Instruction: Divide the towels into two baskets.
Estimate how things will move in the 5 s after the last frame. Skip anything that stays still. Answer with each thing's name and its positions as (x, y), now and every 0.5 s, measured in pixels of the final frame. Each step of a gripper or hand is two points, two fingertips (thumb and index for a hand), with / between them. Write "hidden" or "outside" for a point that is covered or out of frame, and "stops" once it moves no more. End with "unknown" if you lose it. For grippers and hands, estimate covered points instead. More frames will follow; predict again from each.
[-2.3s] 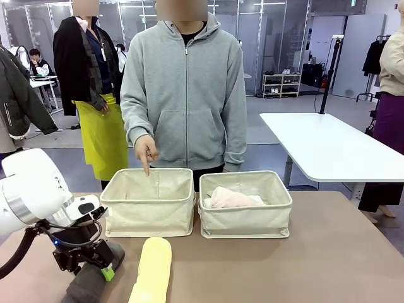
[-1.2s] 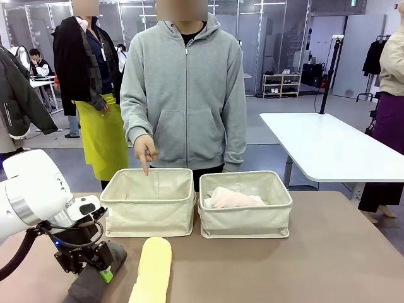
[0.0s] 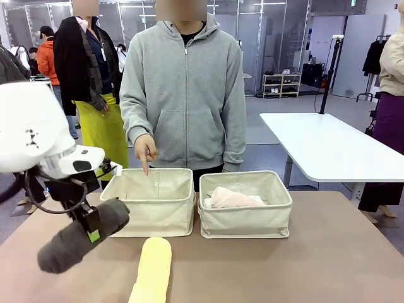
dark gray rolled towel: (84, 235) (92, 223) (100, 210) (132, 175) (148, 173) (151, 185) (149, 195) stops
human hand on the left: (153, 157)/(146, 174) (153, 157)/(147, 174) (153, 157)/(147, 174) (155, 157)/(149, 174) (156, 158)/(150, 174) (158, 164)/(151, 176) outside outside outside outside outside
robot's left gripper: (95, 241)/(87, 235) (98, 227)/(100, 215) (102, 224)/(105, 212) (132, 182)/(137, 174) (148, 178)/(152, 171) (149, 181)/(157, 167) (148, 179)/(155, 164) (149, 180)/(156, 166) (149, 180)/(156, 166) (138, 157)/(143, 146) (81, 146)/(83, 145)

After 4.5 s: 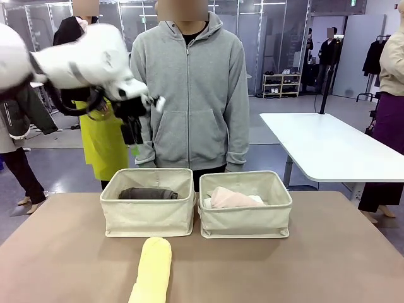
human hand on the left: outside outside outside outside (162, 150)/(156, 158) (167, 153)/(159, 168) (168, 156)/(160, 174) (165, 155)/(158, 173) (159, 154)/(154, 171) (156, 154)/(152, 172) (155, 155)/(151, 173)
robot's left gripper: (138, 157)/(143, 146) (81, 146)/(83, 145) (7, 193)/(8, 202) outside outside outside outside outside (68, 219)/(55, 237) (127, 241)/(106, 255) (154, 250)/(130, 263)

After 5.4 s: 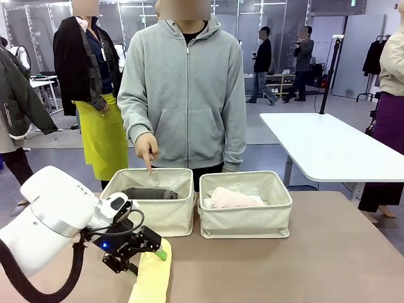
yellow rolled towel: (151, 277) (152, 278) (153, 276) (114, 266) (88, 254) (86, 234) (105, 203) (121, 186) (132, 189) (144, 192) (151, 194)
robot's left gripper: (165, 257)/(141, 272) (168, 266)/(152, 276) (164, 269)/(159, 271) (159, 243)/(149, 247) (97, 268)/(92, 261) (101, 247)/(99, 237) (110, 222)/(112, 212) (131, 185)/(135, 176) (149, 180)/(152, 172) (151, 194)/(153, 181) (153, 194)/(155, 178)

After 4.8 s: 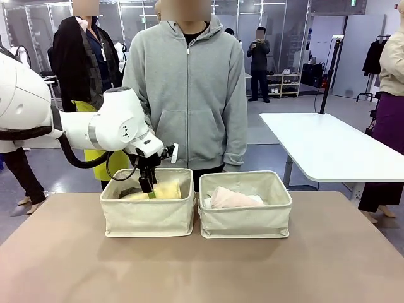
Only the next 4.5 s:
robot's left gripper: (153, 196)/(155, 183) (153, 191)/(154, 175) (154, 194)/(156, 177) (155, 193)/(156, 176) (142, 164)/(140, 157) (69, 171)/(75, 181) outside outside stops

